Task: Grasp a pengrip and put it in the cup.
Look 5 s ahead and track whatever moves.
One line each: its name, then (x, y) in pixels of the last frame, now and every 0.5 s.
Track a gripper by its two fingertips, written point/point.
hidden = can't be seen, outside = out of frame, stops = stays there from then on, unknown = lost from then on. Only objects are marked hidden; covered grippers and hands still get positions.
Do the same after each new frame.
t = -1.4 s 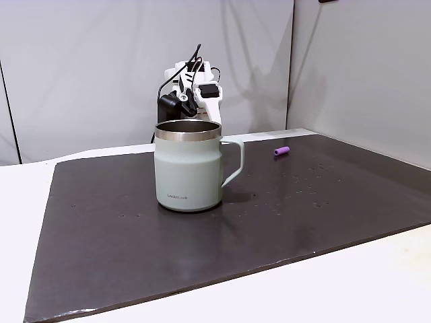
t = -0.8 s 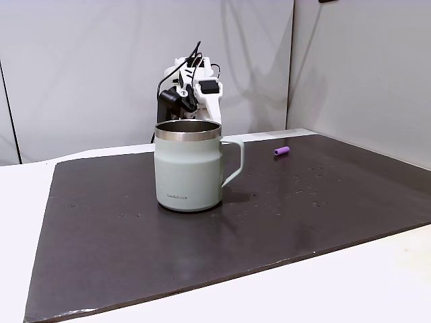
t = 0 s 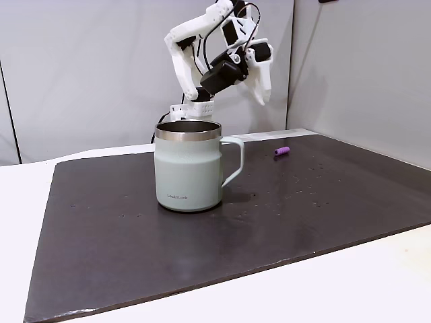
purple pengrip: (282, 151) (282, 151) (282, 151) (282, 151) (281, 150) (281, 151) (287, 128) (259, 104) (222, 91) (206, 97) (193, 107)
white robot gripper: (267, 102)/(263, 105) (274, 121)/(271, 121) (281, 138)/(275, 135) (285, 149)/(274, 144) (283, 154)/(273, 149) (281, 155)/(277, 151) (286, 133)/(282, 129) (257, 108)/(253, 105) (216, 93)/(214, 90) (199, 100)/(199, 97) (186, 110)/(187, 106)

